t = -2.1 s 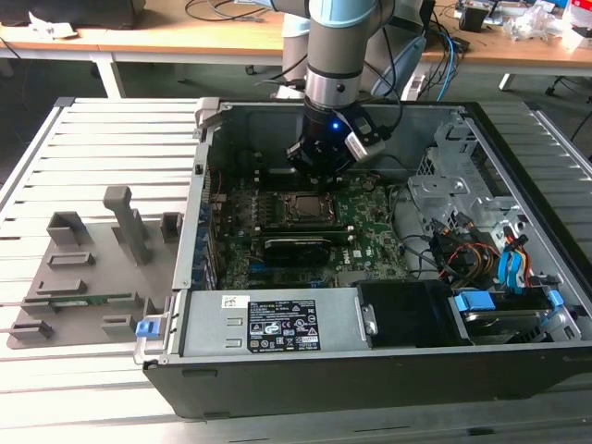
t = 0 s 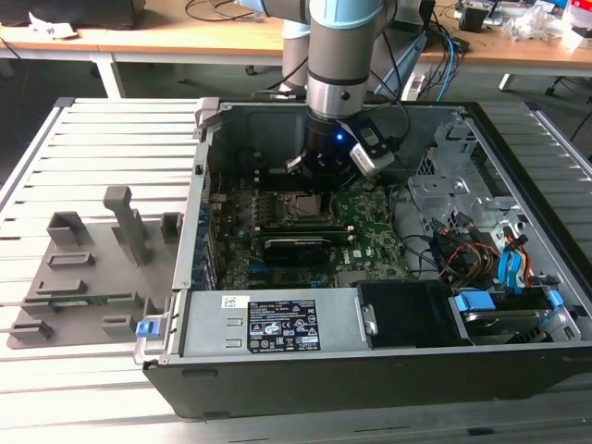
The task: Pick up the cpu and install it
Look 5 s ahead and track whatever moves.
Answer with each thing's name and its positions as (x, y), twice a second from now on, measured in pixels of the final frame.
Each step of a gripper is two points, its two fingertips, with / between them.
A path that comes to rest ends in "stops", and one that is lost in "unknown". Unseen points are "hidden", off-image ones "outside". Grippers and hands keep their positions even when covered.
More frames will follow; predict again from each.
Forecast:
metal CPU socket lever: (327, 209) (327, 209) (327, 209) (327, 209) (327, 209) (326, 210) (317, 217) (312, 220) (309, 220) stops
gripper: (322, 212)/(322, 212) (324, 203)/(323, 203) (324, 204)/(323, 204) (324, 204)/(323, 204) (324, 205)/(324, 205) (324, 210)/(324, 210) (317, 222)/(317, 222) (303, 221)/(302, 221) (292, 224)/(292, 224) (290, 222)/(289, 222) (286, 223)/(286, 223)

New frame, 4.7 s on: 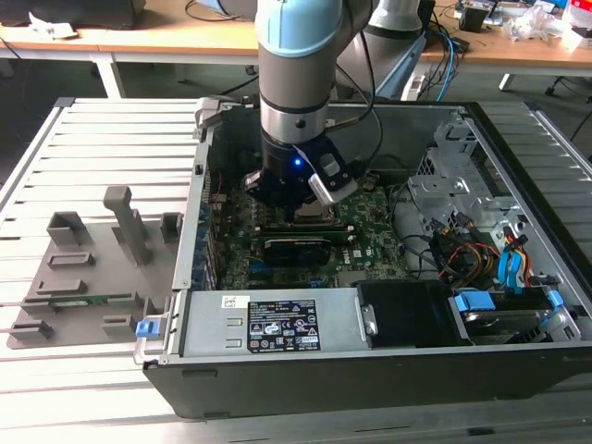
gripper: (288, 223)/(288, 224) (286, 225)/(285, 225) (282, 226)/(282, 226) (280, 227)/(280, 227) (280, 224)/(280, 224) (280, 220)/(280, 220) (283, 207)/(282, 208) (300, 206)/(299, 206) (301, 212)/(301, 212) (299, 214)/(298, 214) (298, 217)/(298, 217)

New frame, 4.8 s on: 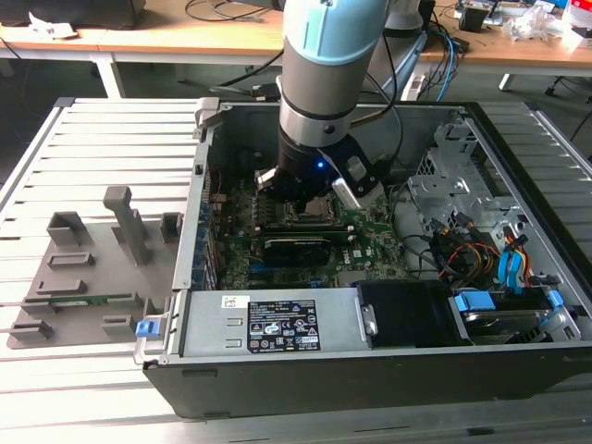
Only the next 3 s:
gripper: (298, 216)/(298, 216) (297, 221)/(297, 221) (292, 226)/(291, 226) (287, 227)/(287, 227) (283, 227)/(283, 227) stops

